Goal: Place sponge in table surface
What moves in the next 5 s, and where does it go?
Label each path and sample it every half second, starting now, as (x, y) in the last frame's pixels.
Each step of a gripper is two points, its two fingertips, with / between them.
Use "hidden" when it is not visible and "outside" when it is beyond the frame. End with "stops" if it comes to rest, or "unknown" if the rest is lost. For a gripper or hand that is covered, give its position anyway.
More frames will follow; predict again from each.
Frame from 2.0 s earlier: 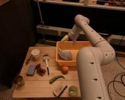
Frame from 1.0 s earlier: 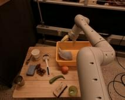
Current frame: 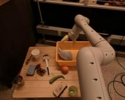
robot's right gripper: (62, 44)/(72, 46) (59, 46)/(69, 47) (52, 53)/(63, 51) (51, 55)/(62, 52) (39, 56)/(51, 50) (31, 57)/(43, 51) (31, 57)/(45, 54) (30, 60)/(43, 55) (29, 61)/(41, 55) (19, 65)/(31, 58) (20, 69)/(31, 61)

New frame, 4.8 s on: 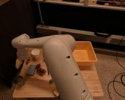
blue-gray sponge: (31, 70) (31, 70) (31, 70) (31, 70) (31, 70) (31, 70) (29, 73) (27, 74) (28, 74) (28, 73) (26, 69)
robot's right gripper: (18, 68)/(30, 60) (22, 69)/(33, 62) (23, 70)/(35, 63) (25, 71)/(36, 64) (26, 71)/(37, 65) (25, 72)/(36, 65) (24, 73)/(34, 65) (23, 74)/(33, 66) (23, 74)/(32, 67) (26, 72)/(29, 70) (26, 68)/(28, 66)

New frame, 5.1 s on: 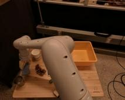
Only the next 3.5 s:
blue-gray sponge: (26, 68) (24, 63) (23, 62) (23, 66) (23, 71) (26, 72) (29, 70) (29, 71)
robot's right gripper: (25, 67)/(28, 65) (24, 60)/(26, 59) (23, 58)/(26, 57) (22, 62)/(24, 60) (22, 68)/(24, 66) (25, 70)/(27, 68) (26, 68)/(30, 65) (23, 71)/(32, 63)

